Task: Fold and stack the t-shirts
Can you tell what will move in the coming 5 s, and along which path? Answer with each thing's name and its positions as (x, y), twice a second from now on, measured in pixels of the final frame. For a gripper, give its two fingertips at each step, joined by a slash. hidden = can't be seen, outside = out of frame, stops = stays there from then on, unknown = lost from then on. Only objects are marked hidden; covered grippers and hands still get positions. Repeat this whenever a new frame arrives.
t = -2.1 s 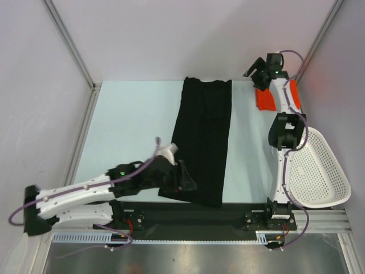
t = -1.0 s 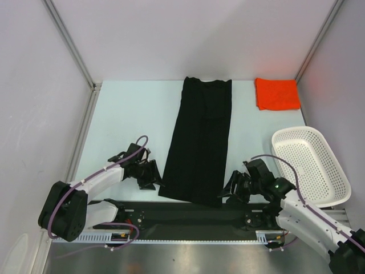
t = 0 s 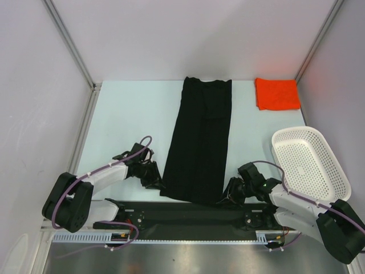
black t-shirt: (200, 143) (200, 143) (201, 143) (202, 143) (202, 140) (203, 133) (204, 127) (204, 120) stops
robot's left gripper: (161, 188)/(165, 186) (164, 189)/(164, 189) (157, 191)/(166, 188) (163, 195)/(169, 192) (165, 196)/(168, 195) (166, 190)/(166, 190) (181, 149)/(181, 149) (183, 119)/(183, 119) (182, 118)/(182, 118) (180, 120)/(180, 120) (180, 114)/(180, 114)
robot's right gripper: (217, 202)/(221, 205) (221, 200)/(221, 200) (225, 204)/(225, 204) (227, 203)/(227, 203) (227, 202)/(227, 202) (225, 195)/(225, 195) (228, 152)/(228, 152) (227, 129)/(227, 129) (229, 124)/(229, 124) (228, 124)/(228, 124) (230, 119)/(230, 119)

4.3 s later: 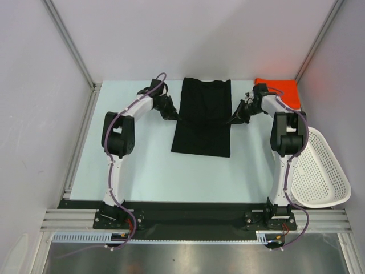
black t-shirt: (204, 118) (204, 118) (204, 117) (204, 116) (204, 116) (204, 116) (204, 116) (204, 116) (204, 116) (204, 123) (204, 129)
robot's left gripper: (180, 119)/(180, 119) (180, 116)/(180, 116) (177, 112)/(180, 109) (169, 114)/(175, 111) (166, 144)/(174, 139) (171, 148)/(175, 142) (171, 150)/(173, 144) (172, 148)/(174, 143) (174, 146)/(174, 144) (174, 145)/(174, 145) (176, 150)/(176, 150)
robot's right gripper: (228, 124)/(228, 124) (229, 120)/(229, 120) (228, 112)/(231, 115) (235, 113)/(242, 119) (229, 145)/(238, 154) (227, 149)/(230, 156) (228, 147)/(230, 153) (227, 148)/(230, 155) (228, 148)/(230, 155) (228, 151)/(229, 152) (231, 156)/(231, 156)

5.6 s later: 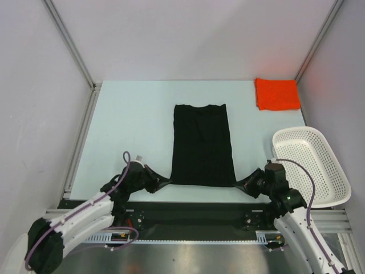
black t-shirt: (202, 147) (202, 144) (200, 135) (201, 129) (201, 126) stops
robot's left gripper: (170, 180)/(170, 180) (168, 165)/(168, 165) (171, 120)/(171, 120) (177, 104)/(177, 104) (178, 103)/(178, 103) (177, 103)/(177, 103) (168, 99)/(173, 95) (186, 94)/(188, 92) (185, 105)/(186, 103) (177, 103)/(180, 100) (191, 111)/(193, 109)
robot's right gripper: (235, 185)/(235, 185) (235, 177)/(235, 177) (229, 127)/(229, 127) (228, 109)/(228, 109) (228, 108)/(228, 108) (228, 107)/(228, 107) (235, 93)/(241, 100) (217, 101)/(218, 102) (221, 108)/(222, 108) (233, 96)/(235, 100) (207, 110)/(209, 113)

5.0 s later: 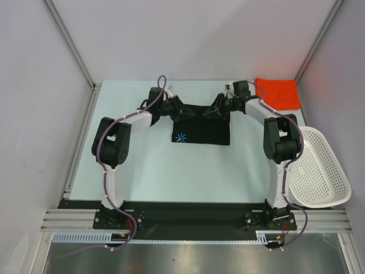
robot's left gripper: (192, 115)/(194, 113) (186, 137)/(187, 136) (192, 126)/(195, 125) (182, 141)/(183, 140) (182, 133)/(184, 131) (184, 127)/(185, 125) (190, 96)/(191, 93) (189, 105)/(189, 103) (178, 103)/(181, 99) (190, 125)/(198, 122) (210, 162)/(214, 152)
robot's right gripper: (204, 114)/(207, 117) (219, 136)/(221, 138) (206, 128)/(208, 129) (218, 140)/(219, 142) (225, 134)/(227, 136) (221, 138)/(222, 140) (216, 105)/(217, 107) (222, 109)/(223, 111) (233, 106)/(237, 112) (241, 108)/(252, 116) (246, 118)/(260, 127)

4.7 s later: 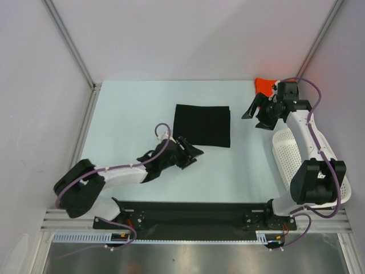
black t-shirt: (201, 126) (201, 126) (201, 126) (201, 126) (201, 124) (199, 122) (199, 120) (198, 119) (200, 119) (208, 119) (235, 115)
robot's left gripper: (196, 158)/(202, 151) (212, 160)/(215, 148) (218, 151)/(220, 143) (219, 147)/(220, 141) (218, 140)/(218, 140) (215, 135)/(215, 135) (214, 129)/(214, 129) (215, 127)/(215, 127) (215, 131)/(215, 129) (186, 141)/(188, 136) (164, 158)/(170, 158)
robot's right gripper: (243, 118)/(256, 126) (247, 119)/(261, 127) (249, 109)/(263, 117) (247, 113)/(260, 121) (240, 116)/(254, 125) (230, 114)/(240, 124) (223, 115)/(231, 126) (220, 111)/(225, 122) (215, 115)/(215, 115) (224, 114)/(224, 114) (252, 101)/(252, 101)

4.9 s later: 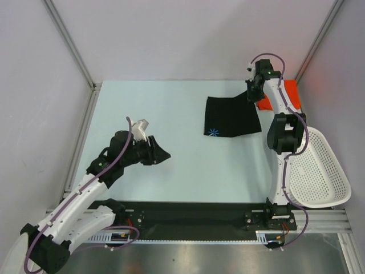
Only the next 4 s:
black t-shirt: (232, 116) (258, 105) (268, 94) (270, 94) (271, 93) (273, 94) (274, 95) stops
robot's left gripper: (164, 155)/(170, 155) (160, 163)/(167, 164) (160, 161)/(167, 163) (160, 162)/(167, 164) (160, 164)/(167, 165) (160, 163)/(167, 165) (158, 163)/(165, 164) (158, 164)/(165, 164) (157, 166)/(166, 166)
robot's right gripper: (249, 104)/(249, 104) (271, 87)/(271, 87) (276, 73)/(276, 73) (279, 73)/(279, 73) (282, 73)/(282, 73) (286, 74)/(286, 74) (289, 75)/(290, 75) (292, 77)/(307, 73) (259, 78)/(277, 82)

